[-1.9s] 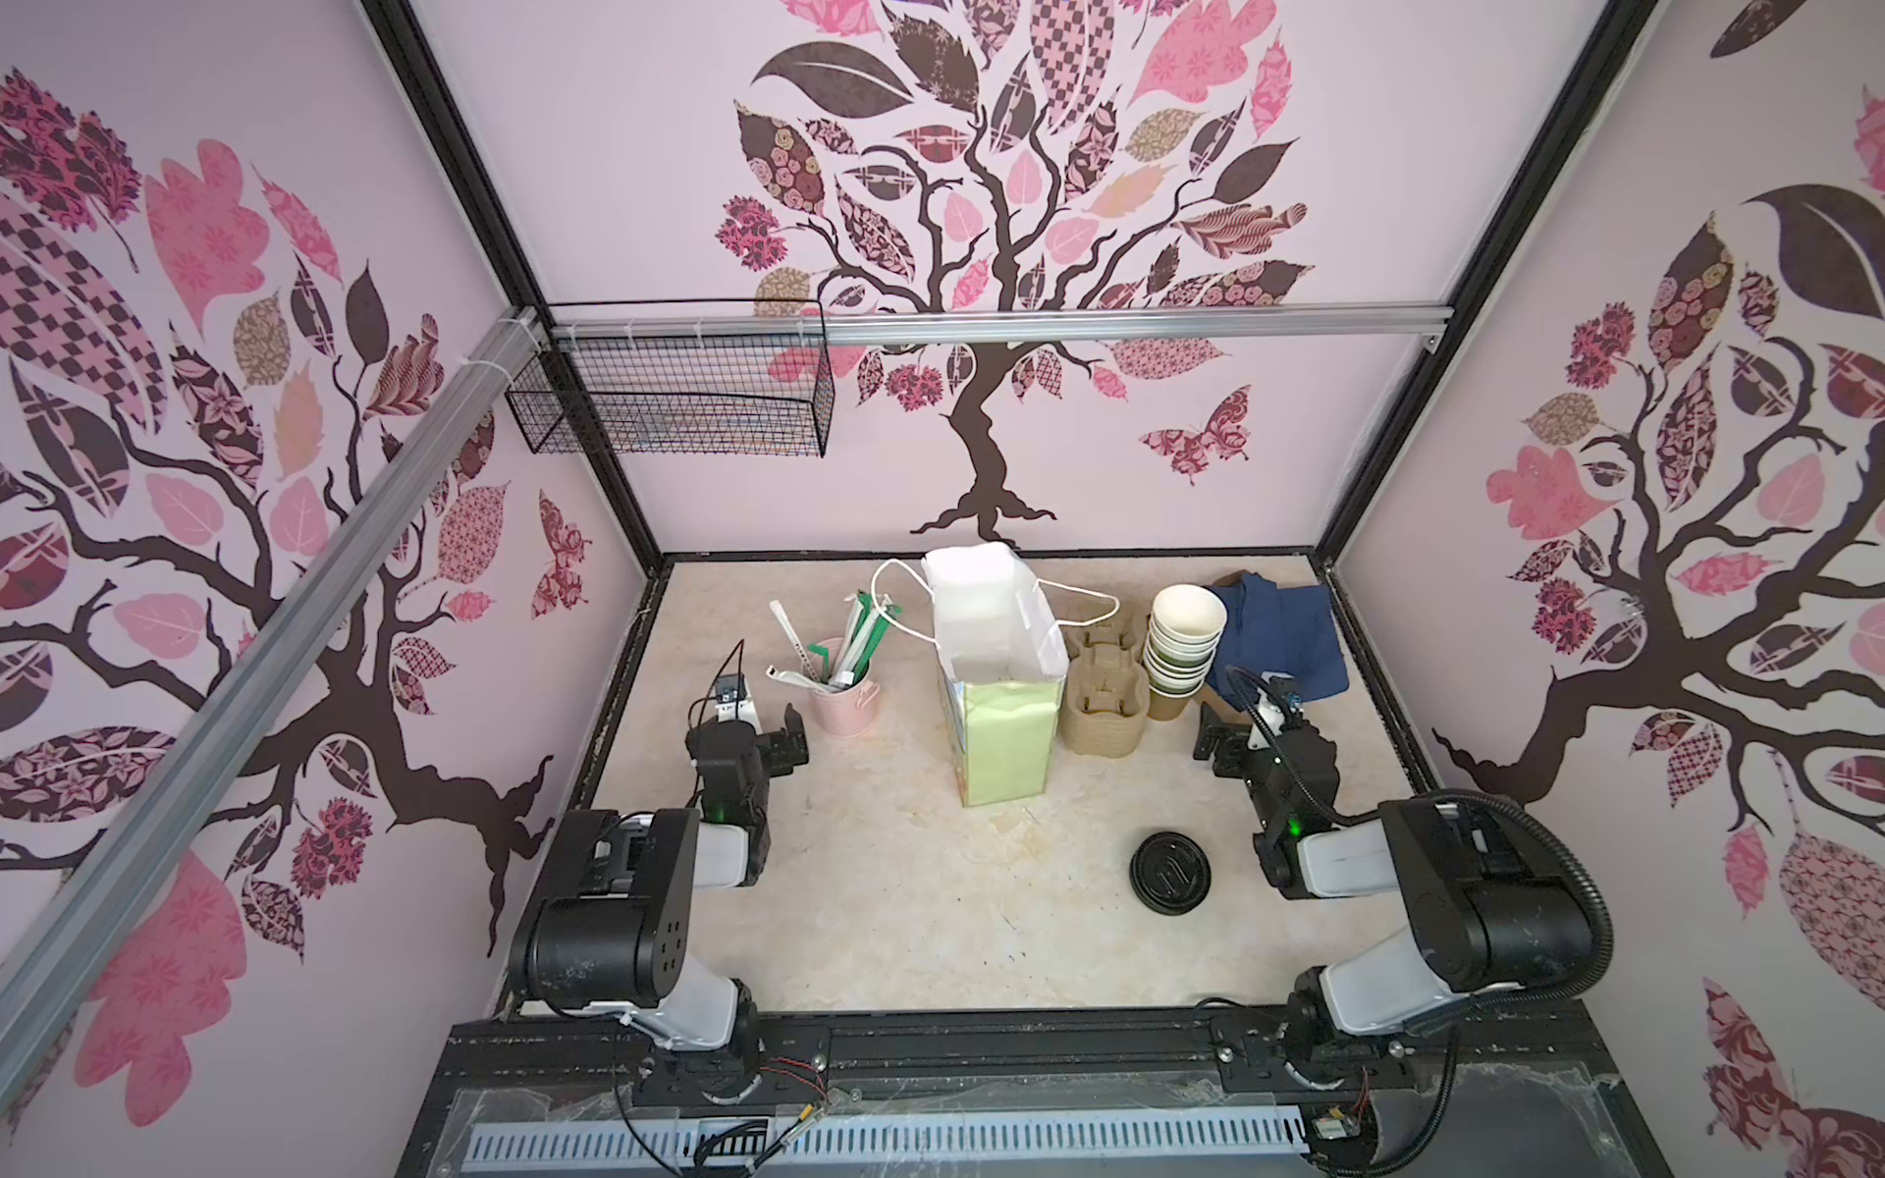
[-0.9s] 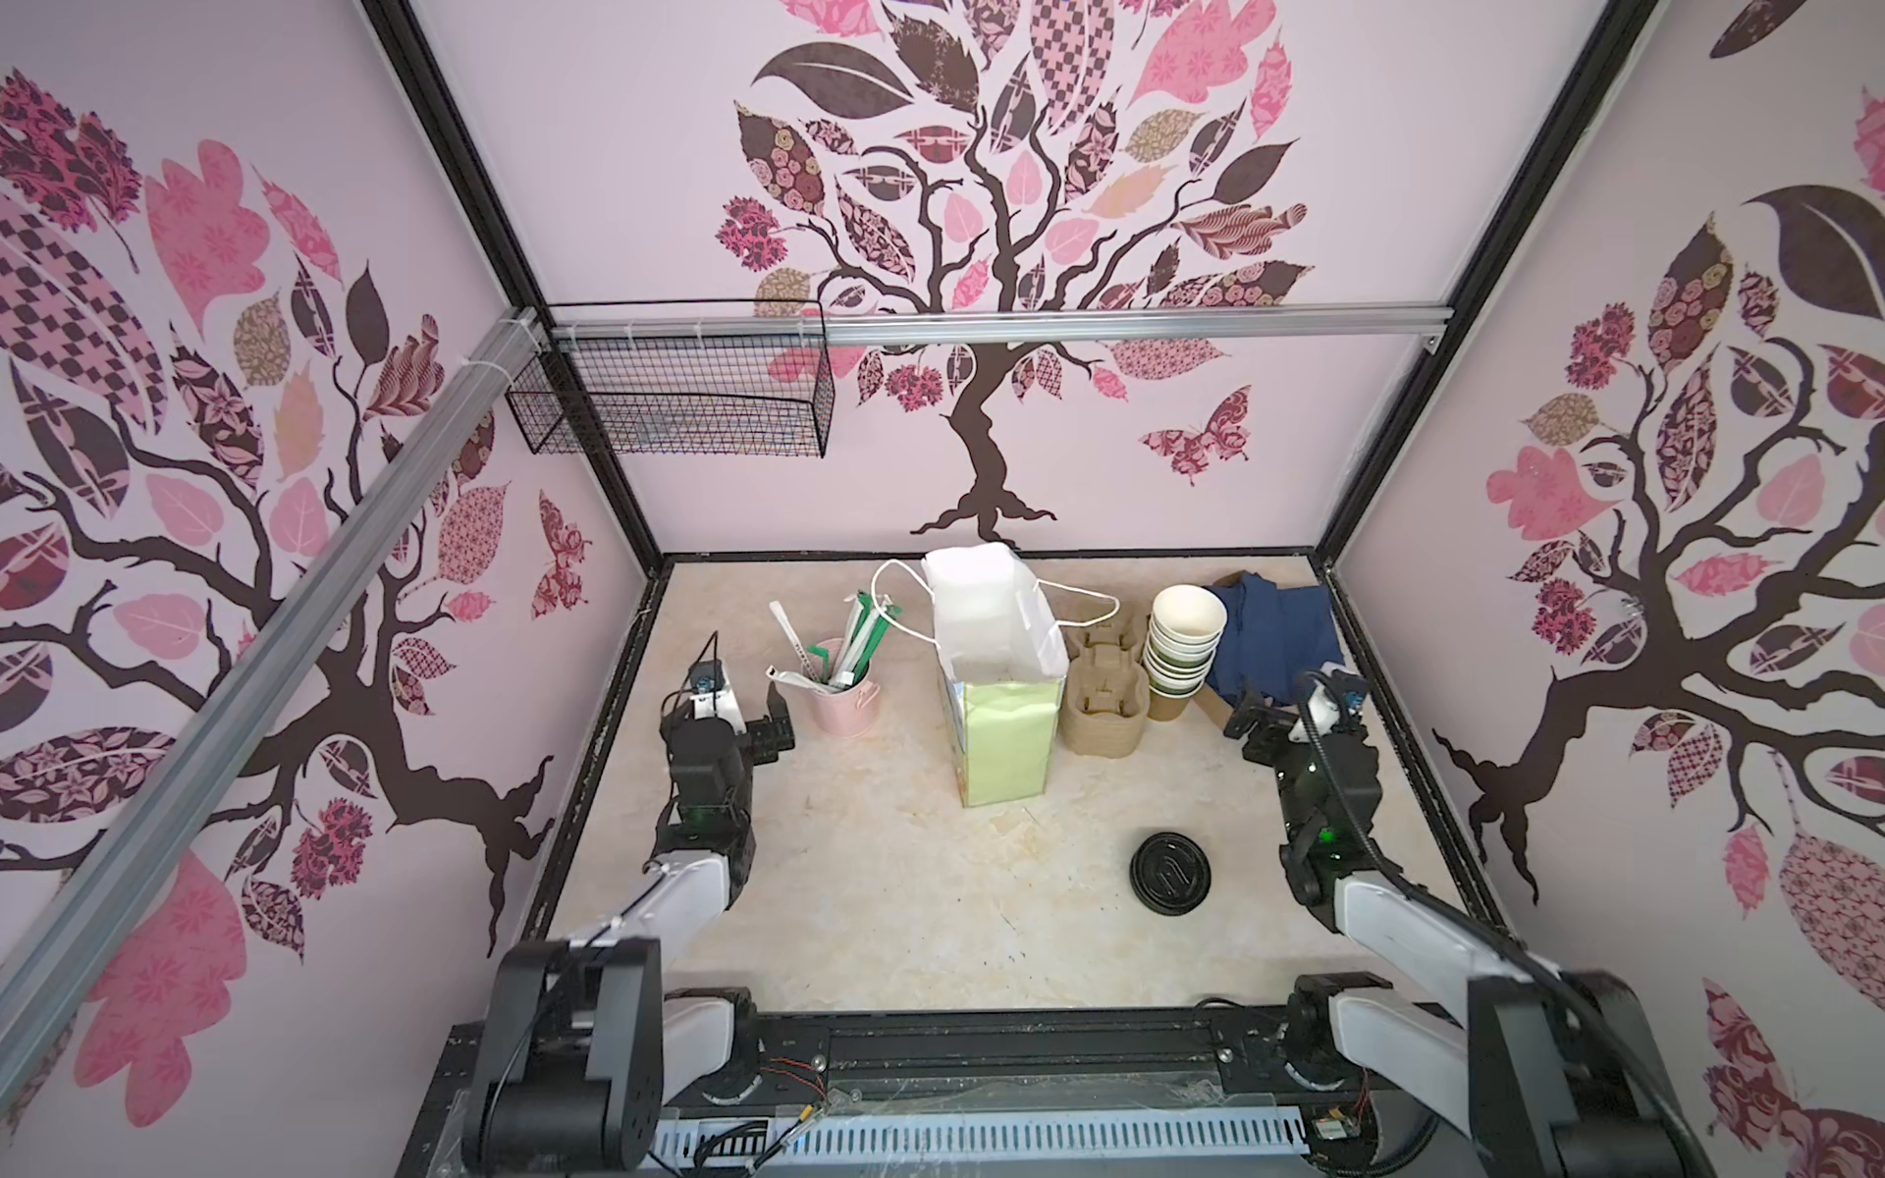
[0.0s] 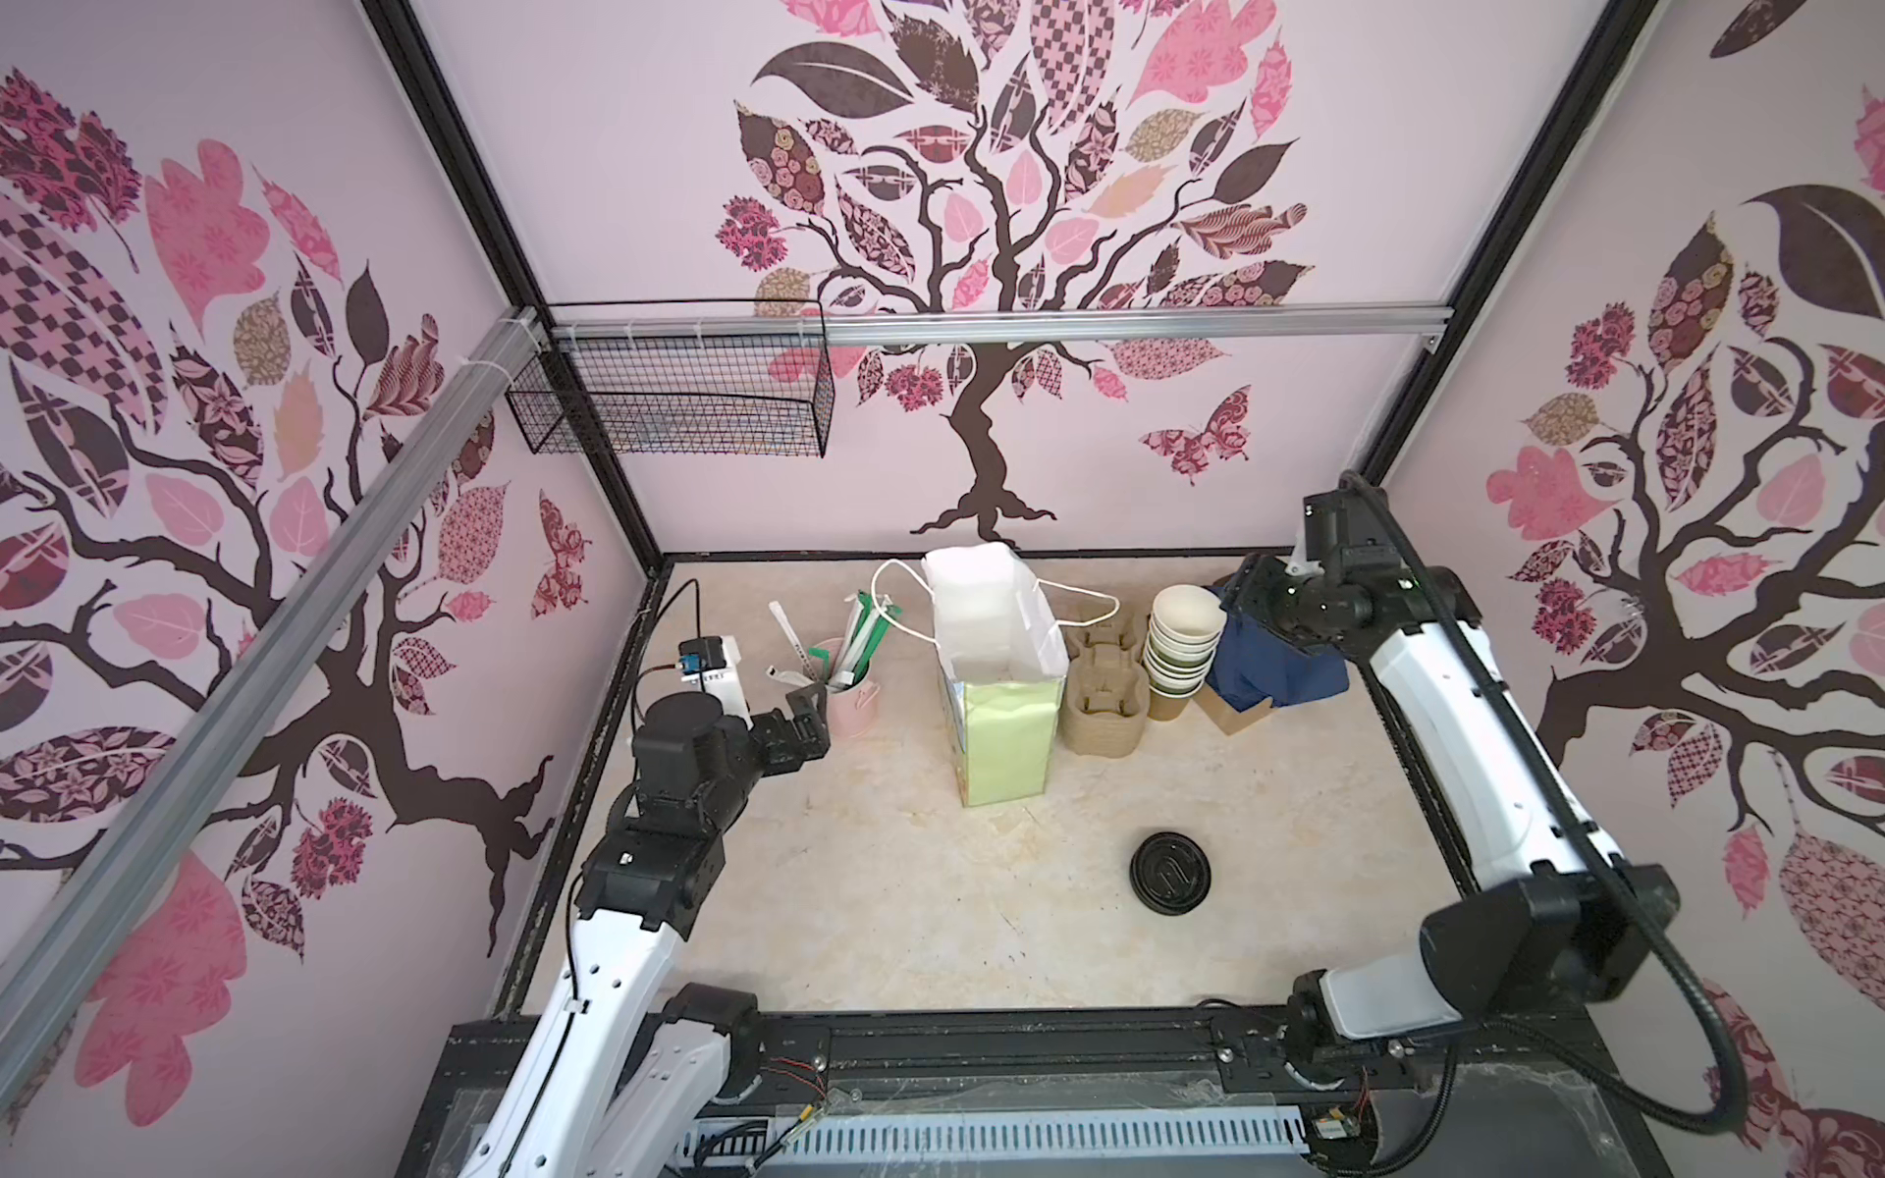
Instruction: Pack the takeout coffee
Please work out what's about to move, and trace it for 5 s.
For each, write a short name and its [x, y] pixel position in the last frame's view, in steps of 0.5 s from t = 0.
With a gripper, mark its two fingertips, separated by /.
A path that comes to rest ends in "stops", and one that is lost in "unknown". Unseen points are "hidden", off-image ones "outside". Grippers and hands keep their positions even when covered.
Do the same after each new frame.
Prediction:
green paper cup: [1181, 624] [1181, 624] [1181, 624] [1187, 614] [1208, 571] [1158, 714] [1058, 862] [1008, 885] stops
robot's left gripper: [749, 701]/[823, 688] [750, 708]/[823, 690] [745, 704]/[818, 686] [741, 697]/[816, 678] [739, 691]/[813, 669] [762, 759]/[828, 724] [812, 865]/[864, 827] [821, 879]/[870, 839] [823, 872]/[873, 833] [854, 861]/[909, 836] [874, 848]/[931, 825]
robot's right gripper: [1225, 592]/[1272, 618] [1219, 603]/[1245, 611] [1223, 617]/[1228, 618] [1227, 610]/[1229, 610] [1260, 534]/[1262, 535] [1213, 690]/[1215, 691] [1080, 876]/[1082, 876] [1042, 867]/[1044, 867] [1022, 856]/[1055, 847] [1184, 825]/[1233, 840] [1187, 865]/[1224, 879]

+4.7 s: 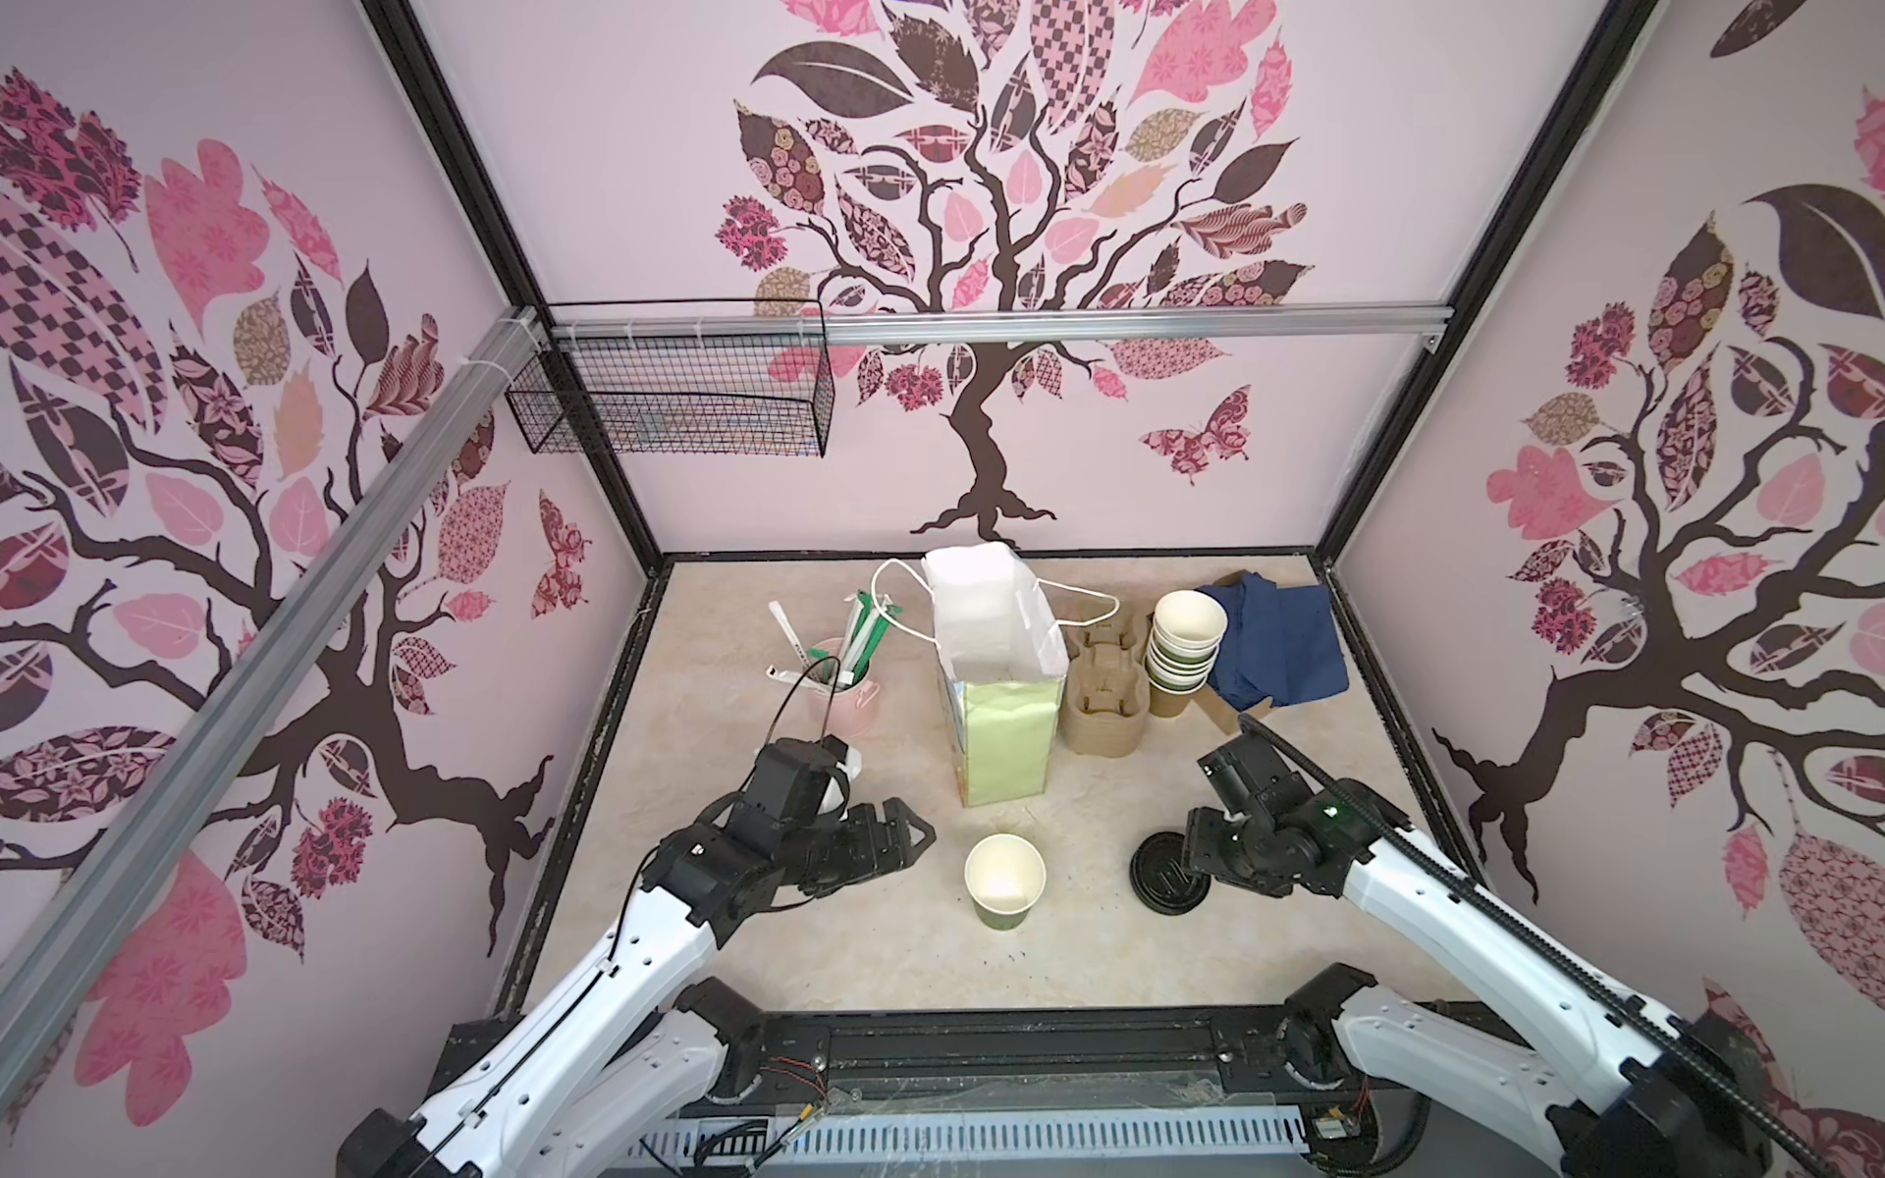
robot's left gripper: [876, 859]/[933, 838] [873, 847]/[930, 823] [871, 844]/[928, 820] [864, 844]/[922, 822] [856, 814]/[917, 799] [852, 810]/[913, 795] [852, 810]/[913, 795] [852, 809]/[913, 796] [851, 809]/[913, 796] [848, 807]/[910, 794] [920, 797]/[985, 815]
robot's right gripper: [1183, 851]/[1232, 865] [1189, 889]/[1221, 903] [1191, 883]/[1205, 890] [1196, 882]/[1204, 886] [1198, 875]/[1207, 879] stops

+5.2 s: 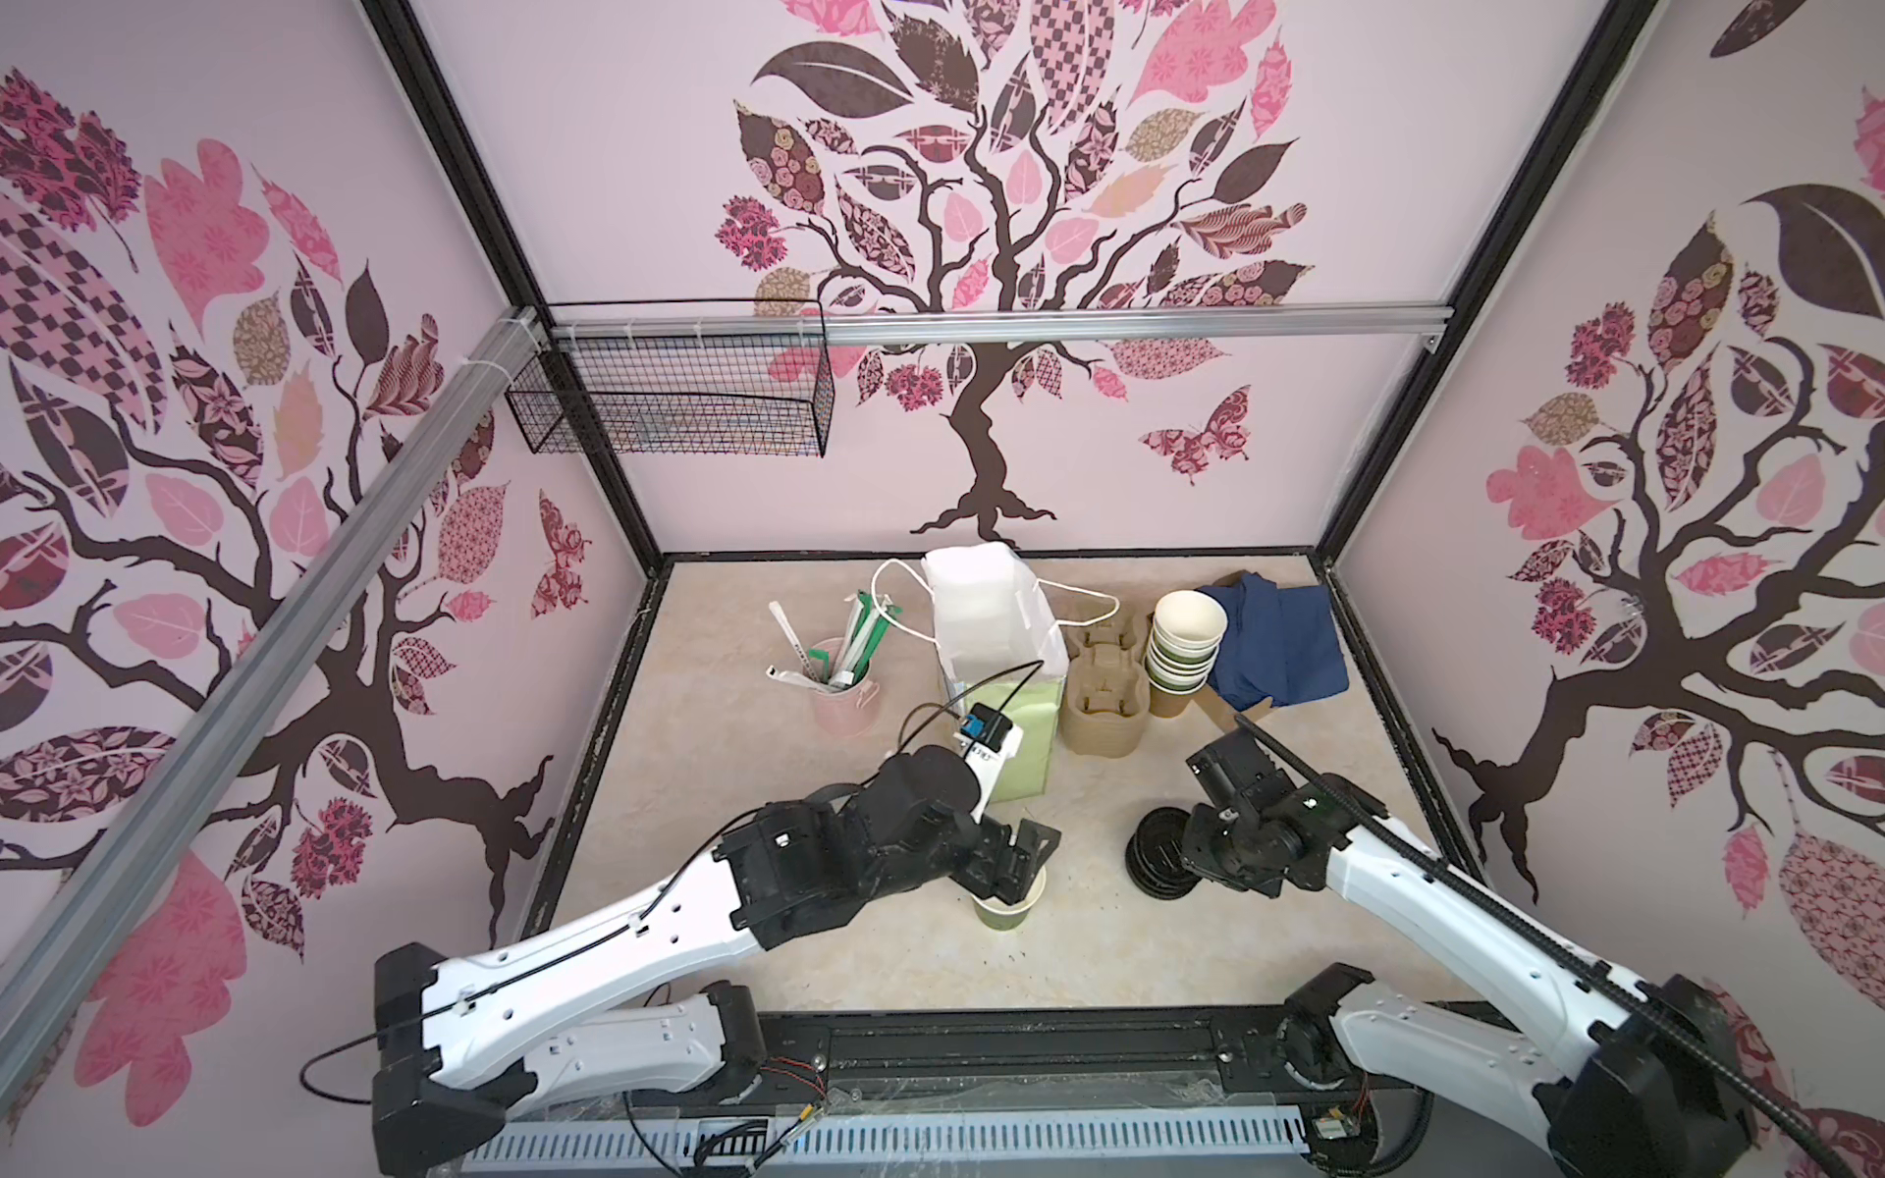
black cup lid: [1166, 848] [1142, 811] [1114, 782] [1078, 786] [1063, 786] [1039, 792] [979, 835] [919, 878] [907, 889] [914, 887] [996, 868]
robot's left gripper: [987, 800]/[1053, 838] [1036, 771]/[1114, 784] [1045, 764]/[1112, 757] [1055, 777]/[1095, 771] [1052, 775]/[1073, 771] [1025, 773]/[1040, 769] [904, 842]/[916, 829] [892, 898]/[899, 880] [899, 907]/[905, 888] [900, 912]/[910, 880] [800, 809]/[839, 757]
robot's right gripper: [1200, 860]/[1207, 863] [1202, 808]/[1207, 809] [1134, 784]/[1137, 785] [1100, 789]/[1103, 789] [1084, 787]/[1088, 787] [1073, 766]/[1114, 761] [990, 889]/[1012, 832] [937, 954]/[944, 879] [912, 933]/[918, 889] [909, 919]/[913, 893] [970, 909]/[978, 891]

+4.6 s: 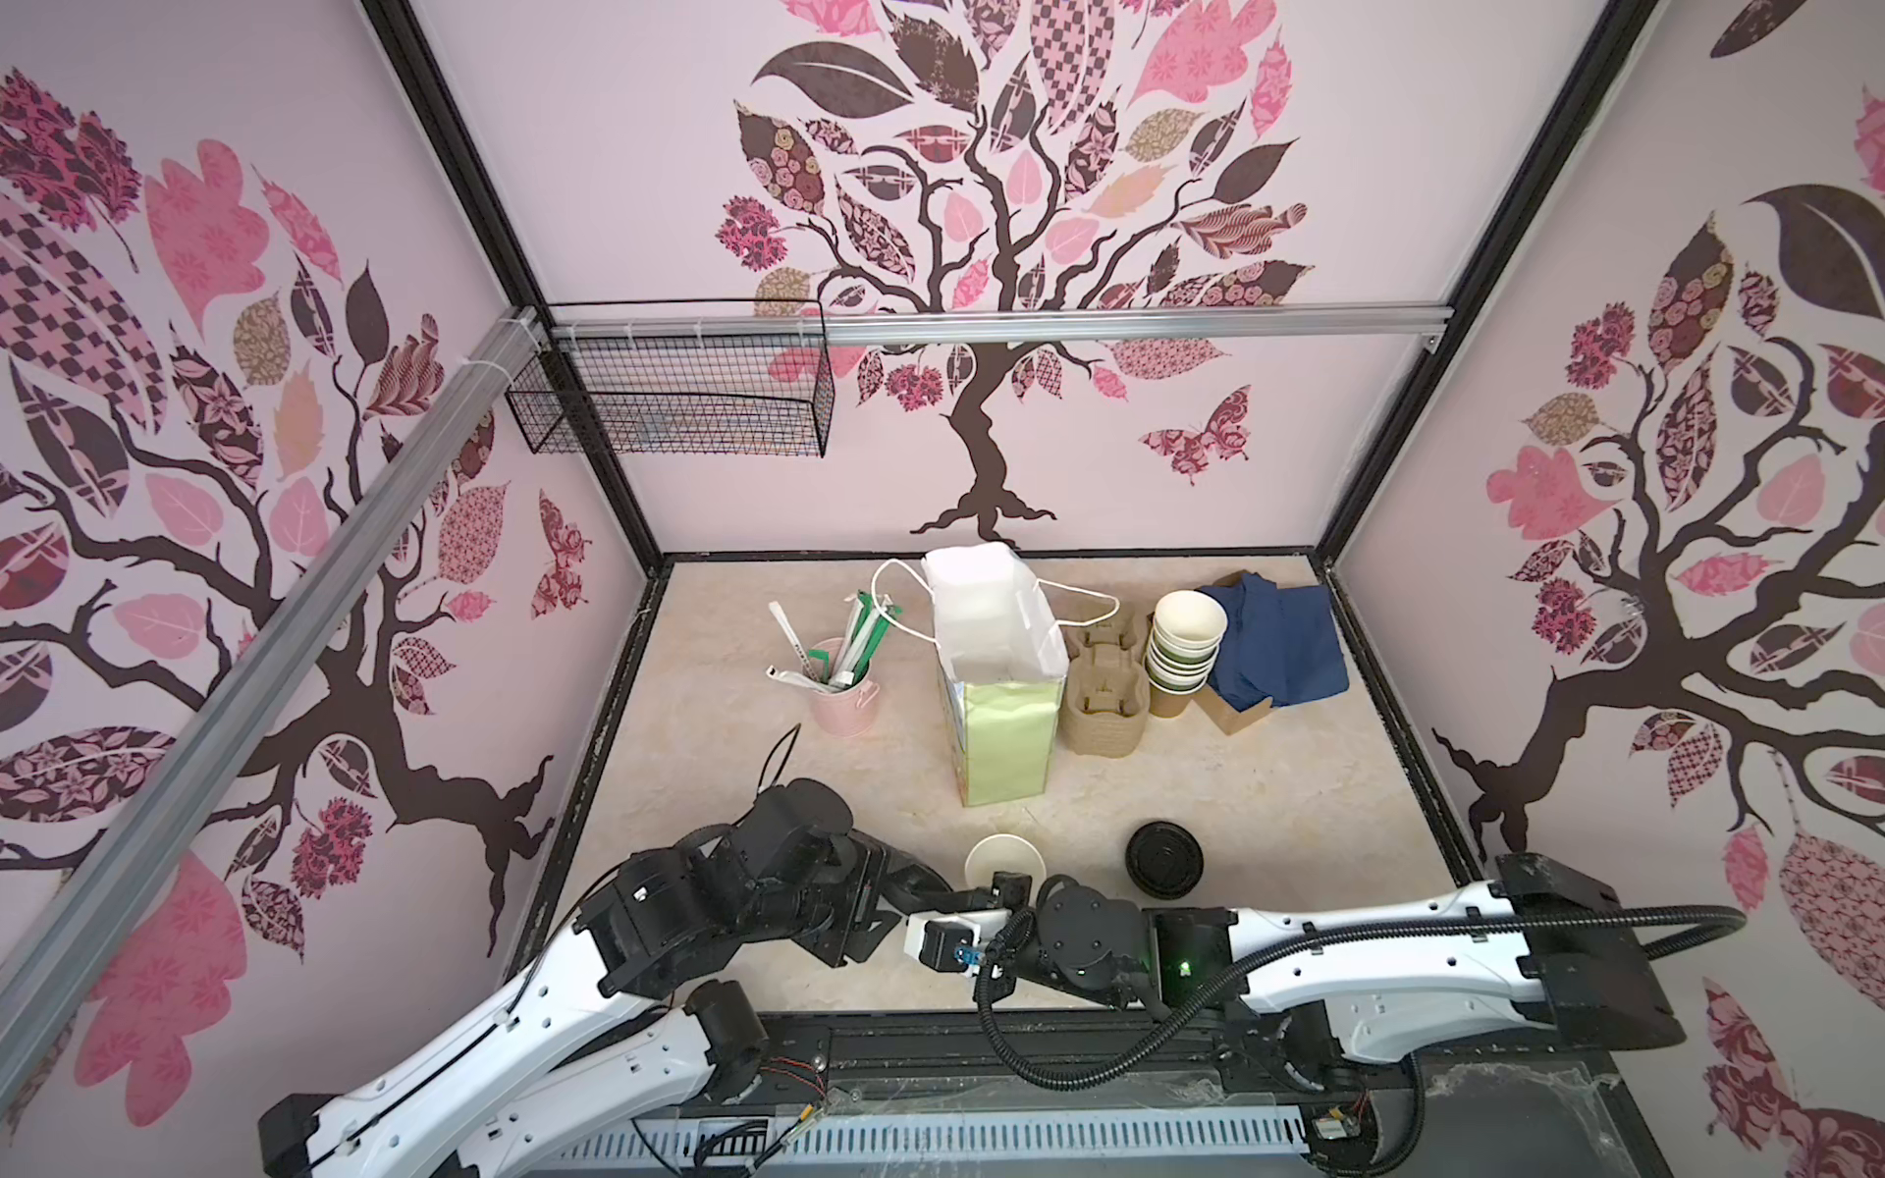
black cup lid: [916, 886] [1016, 863] [1037, 857] [1025, 886] [1015, 876] [1007, 870] [1004, 869] [1000, 866] [991, 889] [997, 882] [1008, 871]
robot's left gripper: [898, 917]/[914, 865] [788, 767]/[842, 739] [943, 813]/[965, 896] [1000, 839]/[1000, 941] [1014, 837]/[1011, 929] [1014, 838]/[1010, 920] [1010, 837]/[1006, 912] [1002, 839]/[999, 911] [976, 847]/[989, 917] [973, 839]/[1001, 894] [997, 834]/[1021, 891]
robot's right gripper: [909, 919]/[914, 895] [1000, 891]/[1007, 876] [1036, 860]/[1038, 857] [1027, 891]/[1027, 889] [1016, 880]/[1014, 880] [1009, 875]/[1008, 876] [1006, 870]/[1004, 872] [1008, 865]/[1006, 866] [1113, 805]/[1138, 813] [1170, 804]/[1216, 820] [1198, 813]/[1242, 834]

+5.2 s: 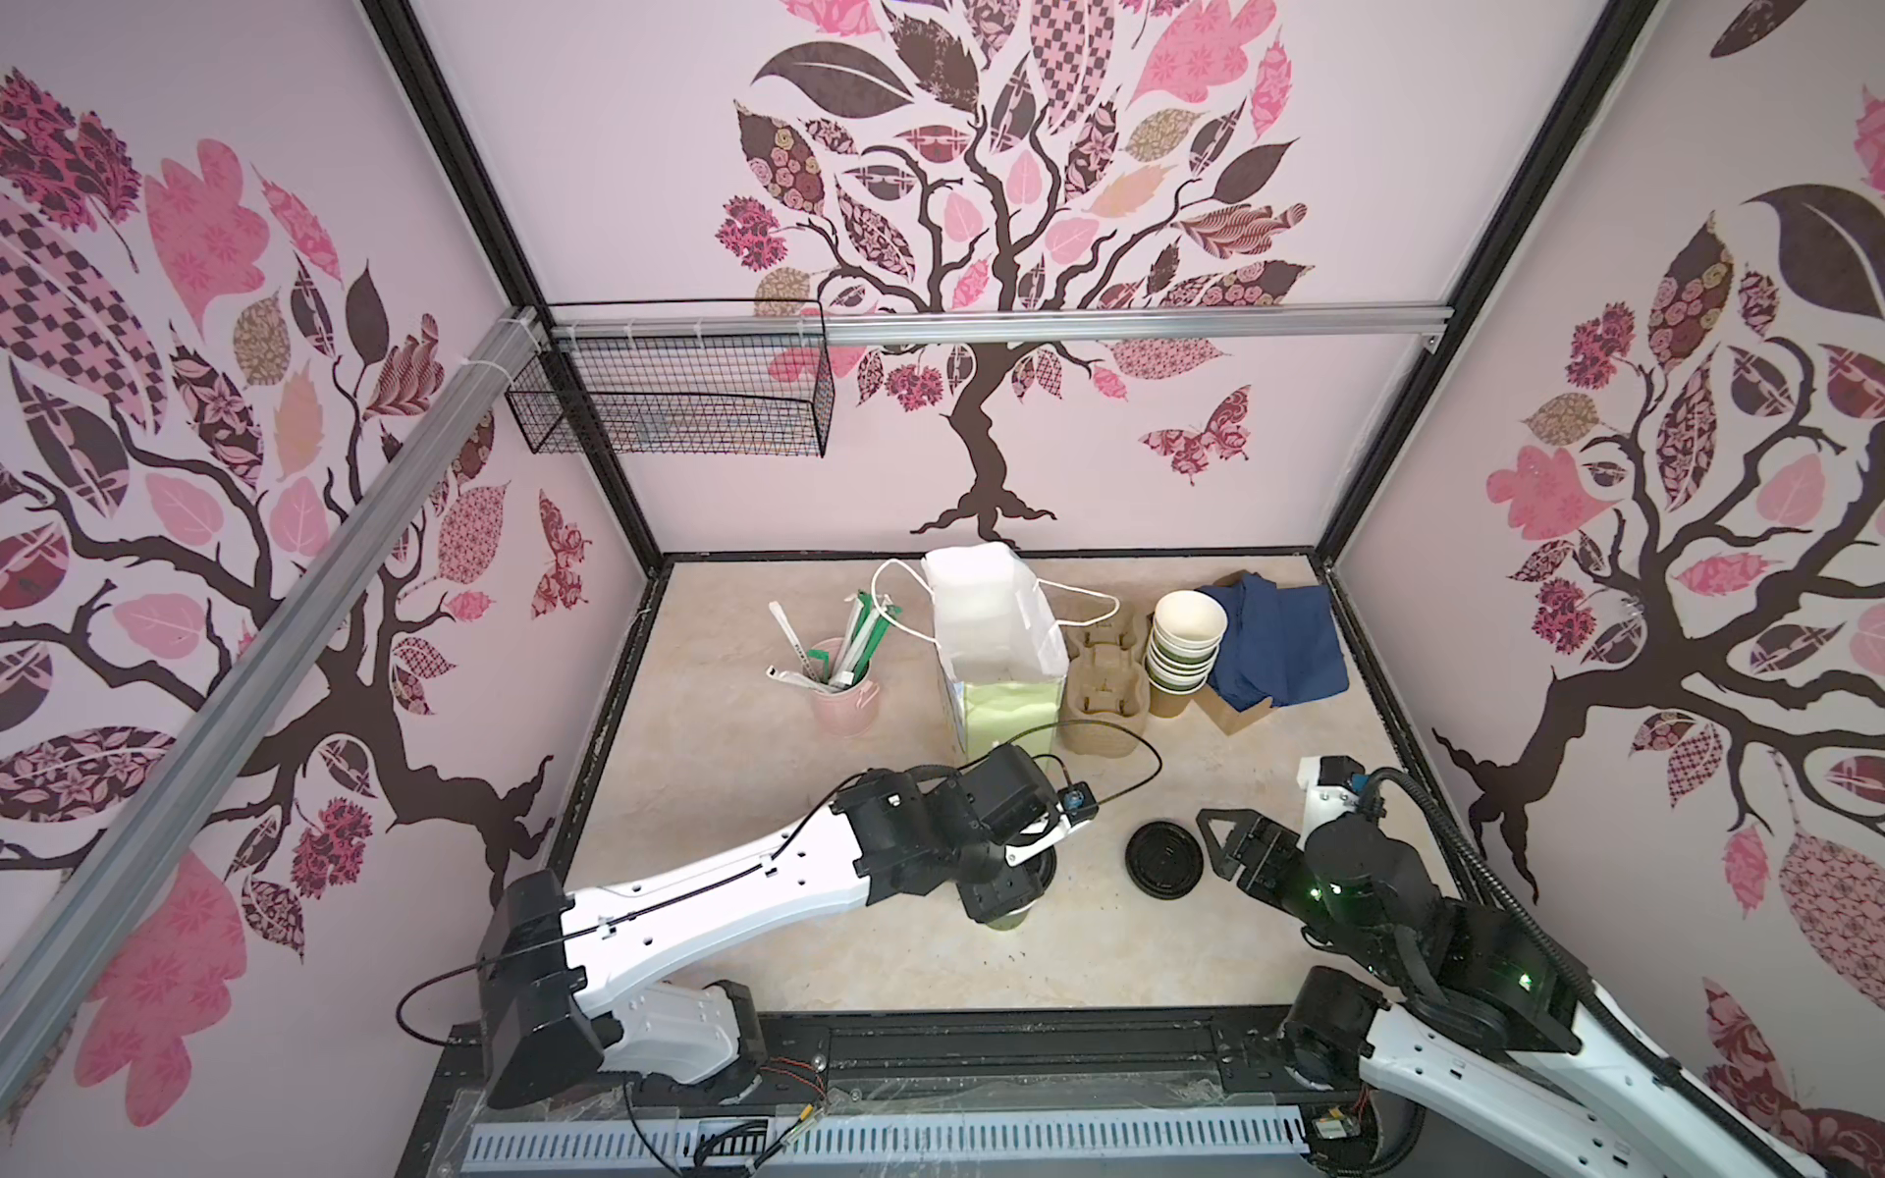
robot's left gripper: [1004, 830]/[1027, 887] [1001, 830]/[1024, 885] [994, 841]/[1016, 895] [995, 844]/[1017, 898] [995, 841]/[1018, 895] [991, 837]/[1015, 888] [990, 834]/[1016, 888] [990, 835]/[1016, 885] [992, 835]/[1017, 885] [990, 829]/[1021, 889] [972, 778]/[1021, 839]
robot's right gripper: [1198, 815]/[1243, 836] [1196, 816]/[1241, 836] [1195, 816]/[1240, 837] [1194, 818]/[1238, 838] [1193, 819]/[1237, 839] [1159, 832]/[1203, 848] [1078, 874]/[1124, 880] [1042, 870]/[1076, 889] [1021, 855]/[1048, 878] stops

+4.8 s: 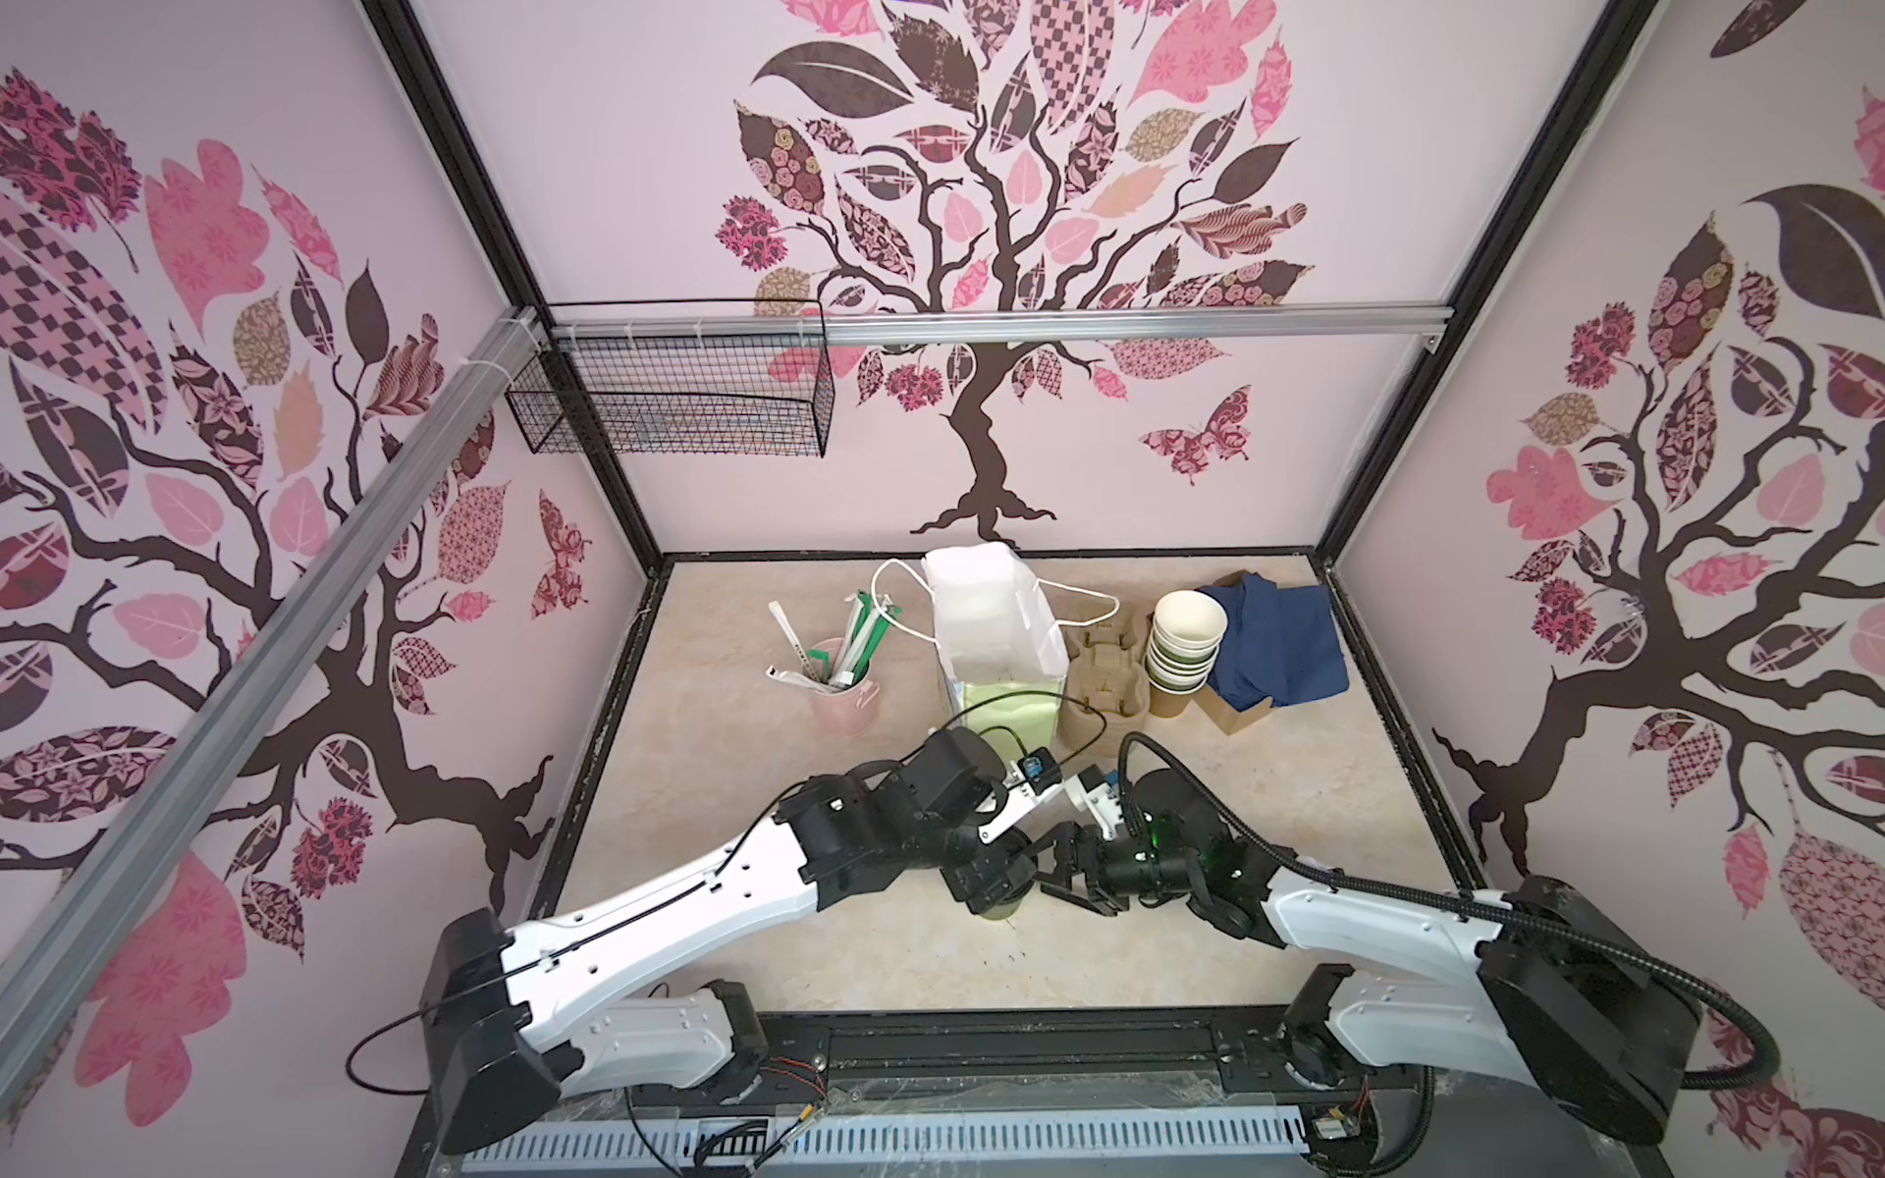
robot's left gripper: [993, 805]/[1030, 871] [909, 788]/[970, 815] [902, 848]/[940, 841] [934, 854]/[962, 847] [947, 854]/[967, 849] [954, 854]/[967, 850] [952, 853]/[969, 848] [945, 834]/[982, 828] [953, 854]/[992, 847] stops
robot's right gripper: [1012, 866]/[1042, 886] [1016, 864]/[1045, 884] [1043, 858]/[1071, 875] [1017, 853]/[1051, 875] [1005, 855]/[1039, 880] [1002, 854]/[1035, 878] [1004, 855]/[1037, 878] [1003, 854]/[1039, 879] [1048, 862]/[1076, 880] [1042, 896]/[1073, 909] [1025, 890]/[1055, 902]

